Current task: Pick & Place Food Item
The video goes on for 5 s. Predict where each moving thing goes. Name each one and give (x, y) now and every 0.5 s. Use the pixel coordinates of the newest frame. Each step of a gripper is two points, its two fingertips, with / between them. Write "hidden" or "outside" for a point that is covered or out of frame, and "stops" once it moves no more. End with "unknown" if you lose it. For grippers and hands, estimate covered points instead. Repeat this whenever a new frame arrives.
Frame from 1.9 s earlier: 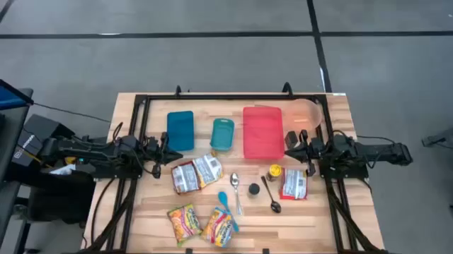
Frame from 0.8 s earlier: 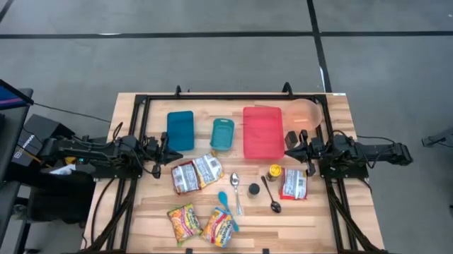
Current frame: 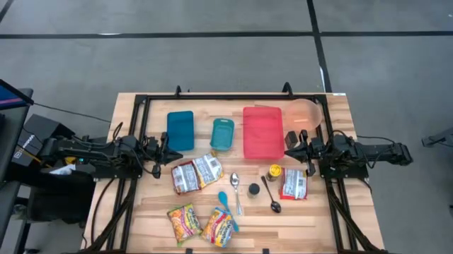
robot's left gripper: (183, 156)/(183, 156) (183, 156)/(183, 156) (183, 156)/(183, 156) (183, 156)/(183, 156) (180, 151)/(180, 151) (178, 149)/(178, 149) stops
robot's right gripper: (284, 153)/(284, 153) (284, 153)/(284, 153) (284, 153)/(284, 153) (284, 153)/(284, 153) (284, 153)/(284, 153) (285, 151)/(285, 151) (291, 145)/(291, 145) (293, 142)/(293, 142) (293, 140)/(293, 140) (298, 138)/(298, 138) (296, 134)/(297, 133)

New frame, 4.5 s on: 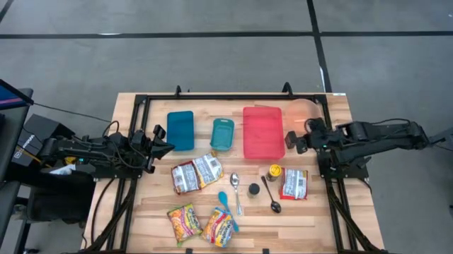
robot's right gripper: (298, 138)/(298, 138) (296, 134)/(297, 133) (291, 135)/(298, 134) (289, 137)/(296, 135) (289, 137)/(296, 135) (288, 137)/(297, 134) (287, 138)/(295, 135) stops

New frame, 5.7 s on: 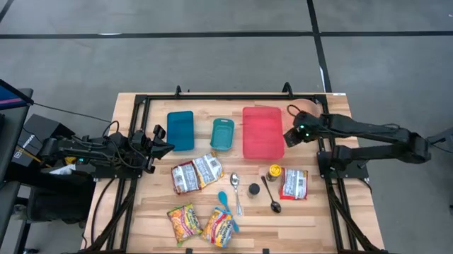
small dark green box: (291, 138) (281, 131) (256, 126) (239, 128) (236, 129) (235, 133) (230, 134) (222, 135) (217, 135) (213, 135) (210, 135)
robot's left gripper: (175, 146)/(175, 146) (175, 146)/(175, 146) (179, 143)/(179, 143) (184, 142)/(184, 142) (189, 140)/(189, 140) (198, 132)/(198, 135) (202, 130)/(200, 137) (208, 132)/(205, 139) (209, 134)/(205, 143) (208, 132)/(206, 140) (208, 132)/(207, 138)
robot's right gripper: (290, 137)/(295, 136) (282, 129)/(285, 127) (258, 126)/(259, 122) (242, 128)/(243, 124) (238, 129)/(240, 125) (238, 134)/(239, 130) (238, 134)/(239, 129) (228, 134)/(228, 130) (215, 136)/(215, 131) stops

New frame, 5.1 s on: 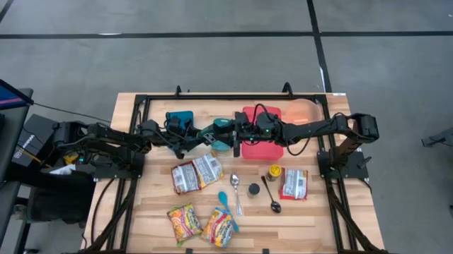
small dark green box: (209, 135) (209, 134) (210, 132) (208, 131) (196, 128) (184, 125) (175, 123) stops
robot's left gripper: (208, 132)/(207, 138) (208, 132)/(207, 138) (208, 131)/(207, 137) (207, 123)/(207, 128) (194, 119)/(197, 123) (179, 112)/(183, 116) (175, 114)/(179, 117) (183, 116)/(186, 118) (192, 136)/(191, 140) (191, 147)/(189, 151) (191, 147)/(189, 151)
robot's right gripper: (213, 136)/(214, 130) (214, 138)/(214, 131) (223, 137)/(223, 129) (242, 132)/(245, 124) (252, 132)/(256, 125) (251, 133)/(257, 126) (251, 133)/(256, 126) (251, 133)/(256, 127) (253, 138)/(258, 131) (254, 149)/(258, 142) (274, 163)/(279, 157)

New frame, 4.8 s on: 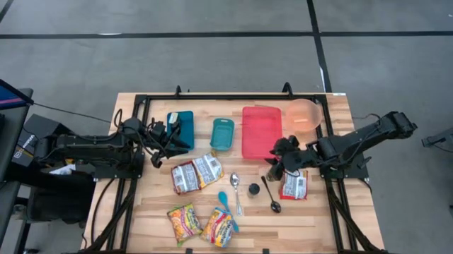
robot's left gripper: (191, 147)/(189, 151) (191, 148)/(189, 151) (192, 151)/(192, 153) (178, 158)/(180, 160) (163, 161)/(166, 162) (170, 164)/(172, 166) (167, 167)/(168, 171) (165, 174)/(166, 177) (164, 177)/(163, 181) (169, 176)/(170, 180) (168, 167)/(170, 169)
robot's right gripper: (266, 159)/(271, 152) (287, 169)/(292, 164) (289, 163)/(295, 158) (287, 158)/(293, 153) stops

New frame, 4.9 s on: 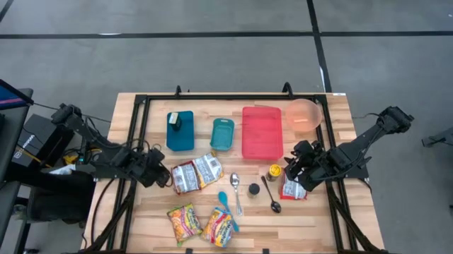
robot's left gripper: (167, 170)/(169, 172) (170, 166)/(172, 168) (176, 179)/(177, 179) (168, 183)/(170, 183) (167, 184)/(172, 184) (171, 185)/(177, 185) (175, 186)/(180, 186) (179, 183)/(181, 184) (181, 182)/(181, 182) (185, 183)/(185, 183) (188, 184)/(188, 184)

